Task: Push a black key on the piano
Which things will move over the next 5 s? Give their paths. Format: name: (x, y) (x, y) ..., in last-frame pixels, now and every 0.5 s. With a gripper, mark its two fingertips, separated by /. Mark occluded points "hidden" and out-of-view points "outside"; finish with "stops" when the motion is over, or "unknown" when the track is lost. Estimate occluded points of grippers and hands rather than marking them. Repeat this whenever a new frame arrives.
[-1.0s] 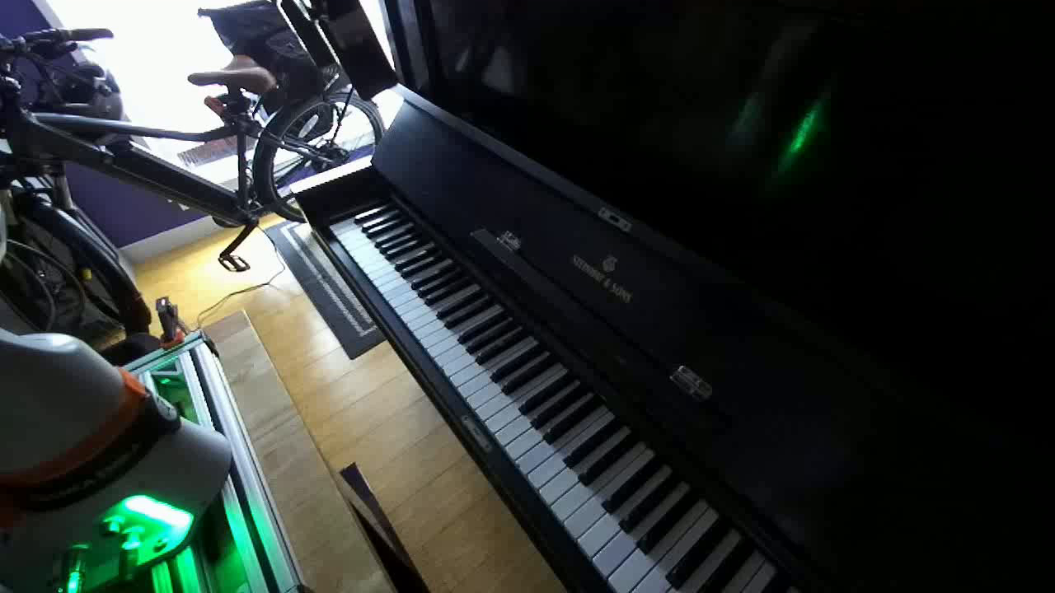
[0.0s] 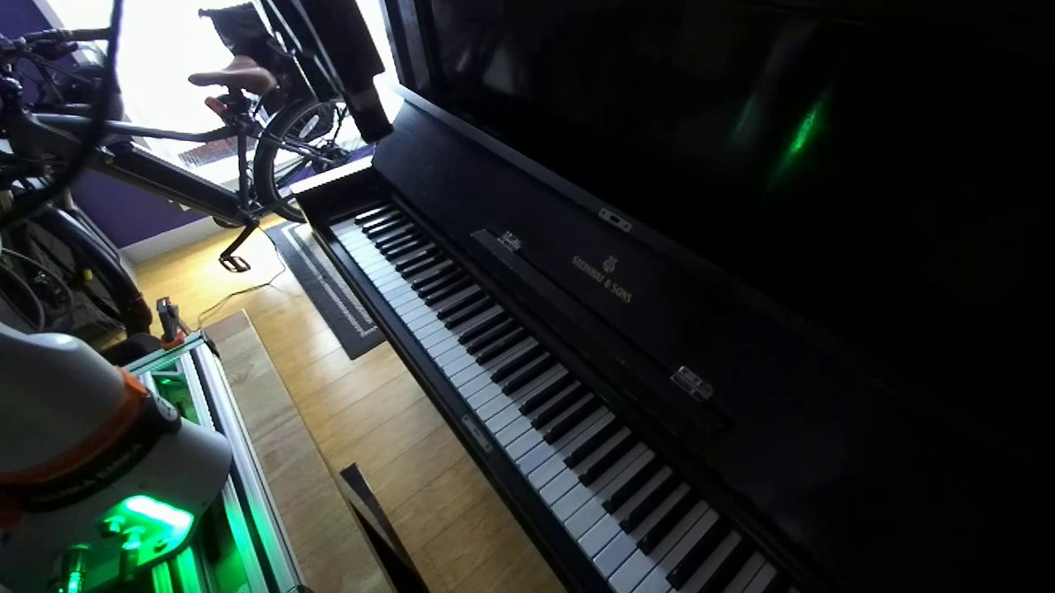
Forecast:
gripper: (373, 136)/(332, 102) (353, 193)/(319, 158) (353, 200)/(319, 166) (402, 259)/(370, 229) (424, 289)/(392, 259) (416, 293)/(386, 271) (426, 291)/(415, 284) (430, 301)/(430, 301) (444, 303)/(444, 303) stops

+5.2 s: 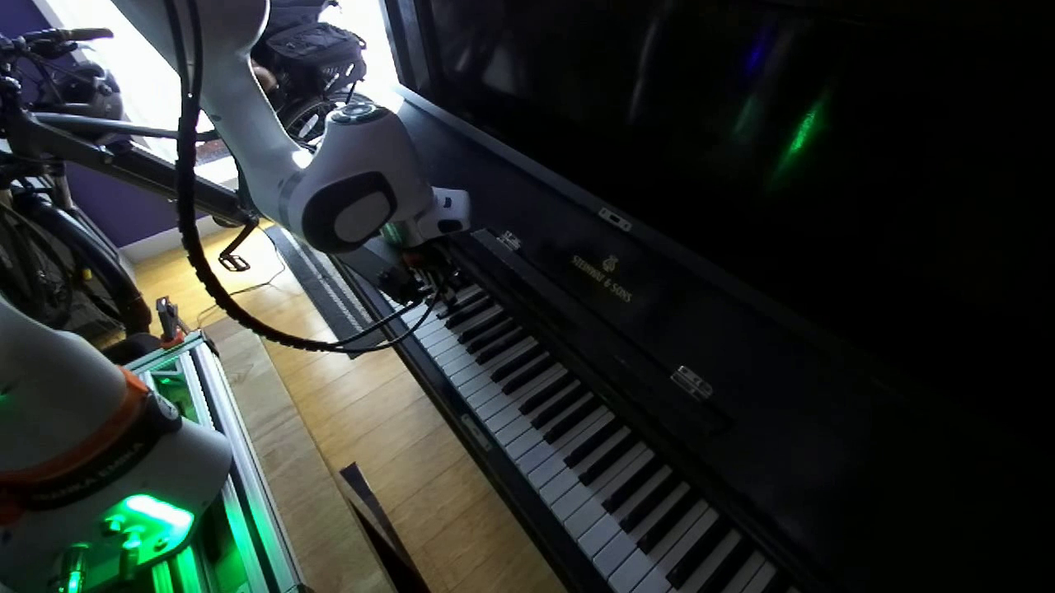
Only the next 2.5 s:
gripper: (452, 307)/(451, 306) (452, 306)/(452, 306) (460, 283)/(445, 273) (442, 243)/(410, 223) (424, 208)/(391, 188) (396, 190)/(365, 166)

